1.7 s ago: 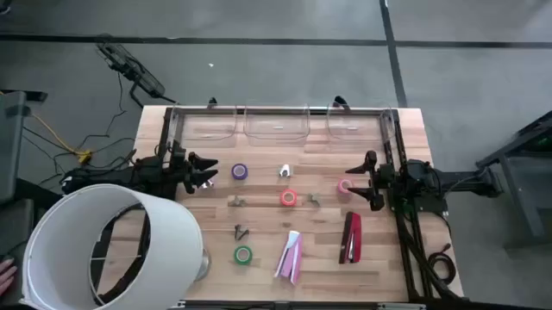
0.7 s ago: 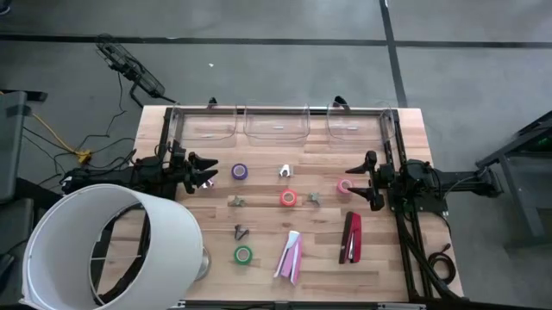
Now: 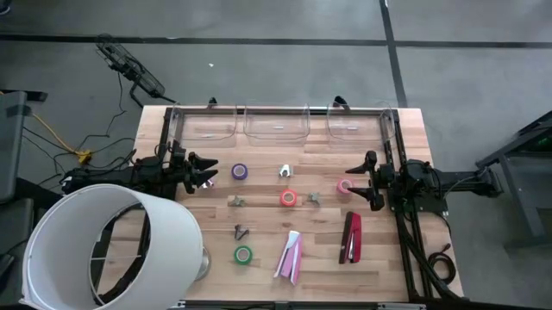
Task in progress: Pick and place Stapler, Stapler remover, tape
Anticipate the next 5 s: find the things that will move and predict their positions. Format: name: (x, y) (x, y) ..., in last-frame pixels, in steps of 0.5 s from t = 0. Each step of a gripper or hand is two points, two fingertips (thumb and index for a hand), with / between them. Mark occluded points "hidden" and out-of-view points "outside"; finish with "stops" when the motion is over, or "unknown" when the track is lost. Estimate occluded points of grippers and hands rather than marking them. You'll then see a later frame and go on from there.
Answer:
robot's right gripper: (347, 189)/(345, 173) (347, 189)/(345, 173) (347, 189)/(345, 173) (346, 187)/(345, 172) (346, 187)/(345, 172) (347, 187)/(345, 172) (348, 174)/(349, 163) (351, 170)/(357, 159) (349, 177)/(359, 170) (353, 181)/(364, 174) (353, 181)/(364, 173)

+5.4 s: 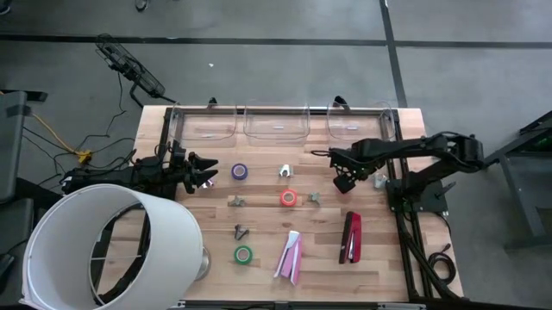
hand on the left: outside outside outside outside outside outside outside (371, 308)/(393, 291) (362, 301)/(378, 278) (363, 299)/(378, 276) (363, 292)/(379, 270)
robot's right gripper: (351, 183)/(362, 175) (349, 186)/(360, 179) (351, 186)/(360, 180) (353, 184)/(356, 182) (351, 177)/(353, 176) (350, 148)/(351, 147) (357, 125)/(359, 124) (354, 123)/(357, 122) (348, 130)/(351, 129) stops

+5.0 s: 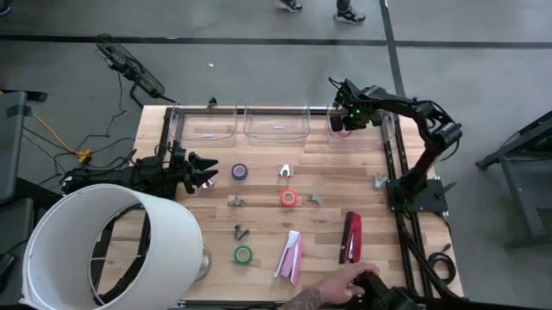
hand on the left: (363, 292)/(379, 270) (367, 285)/(382, 265) (366, 282)/(381, 263) (376, 291)/(393, 270) (391, 303)/(410, 282) outside outside outside outside outside outside
robot's right gripper: (349, 130)/(351, 130) (355, 130)/(358, 130) (351, 132)/(355, 132) (348, 126)/(358, 126) (354, 123)/(364, 123) (361, 139)/(372, 139) (360, 167)/(371, 166) (368, 178)/(379, 178) (369, 176)/(380, 177) (371, 178)/(382, 178) (366, 180)/(374, 180)

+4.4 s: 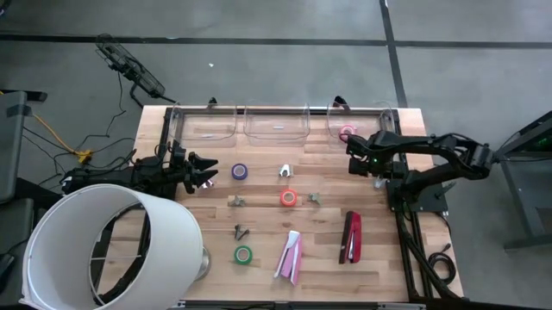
blue-gray staple remover: (379, 181) (372, 178) (365, 175) (358, 172) hidden hidden hidden (298, 131) (298, 128) (294, 127) (287, 128)
hand on the left: outside outside outside outside outside (306, 308)/(331, 299) (288, 304)/(300, 283) (280, 299)/(288, 278) (277, 298)/(285, 276) (274, 298)/(282, 278) (269, 299)/(277, 279)
robot's right gripper: (371, 177)/(382, 178) (366, 180)/(376, 180) (366, 180)/(368, 180) (352, 170)/(353, 170) (331, 142)/(333, 142) (305, 124)/(306, 122) (289, 124)/(289, 122) (291, 133)/(292, 131) (296, 130)/(297, 128) (281, 126)/(283, 125) (277, 128)/(279, 128)

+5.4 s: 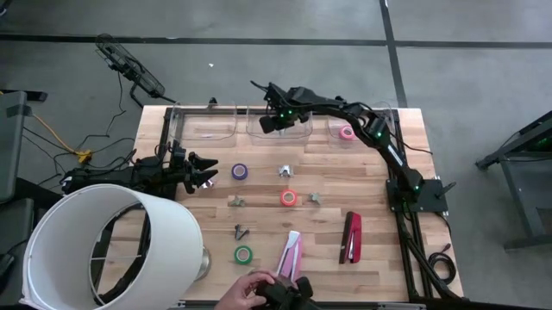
hand on the left: (265, 300)/(273, 281) (266, 300)/(274, 281) (267, 308)/(284, 292) outside outside outside outside outside outside outside outside
robot's right gripper: (277, 129)/(279, 128) (275, 130)/(280, 129) (279, 124)/(284, 121) (295, 131)/(299, 125) (310, 159)/(317, 147) (330, 191)/(336, 179) (324, 205)/(326, 193) (319, 204)/(320, 191) (315, 206)/(317, 193) (316, 202)/(317, 195) (314, 199)/(314, 197)

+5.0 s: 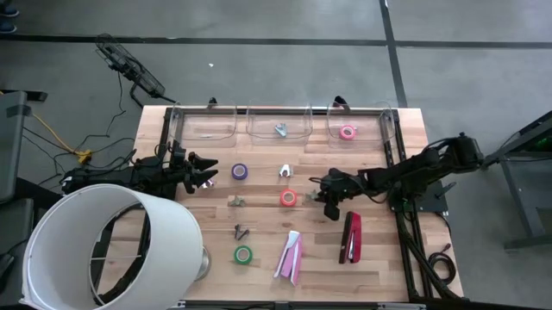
gray-green staple remover: (312, 196) (295, 166) (291, 130) hidden hidden hidden hidden (292, 132) hidden hidden (292, 132)
hand on the left: outside outside outside (298, 306)/(308, 286) (299, 302)/(309, 282) (302, 299)/(312, 280) (300, 304)/(314, 288) (298, 308)/(315, 301) outside outside outside
robot's right gripper: (314, 199)/(314, 197) (297, 169)/(297, 167) (294, 134)/(294, 132) (290, 122)/(291, 120) (296, 123)/(298, 122) (298, 128)/(299, 127) (295, 126)/(299, 123) (291, 131)/(299, 126) (288, 135)/(296, 131) (291, 159)/(297, 152) (297, 191)/(297, 181)

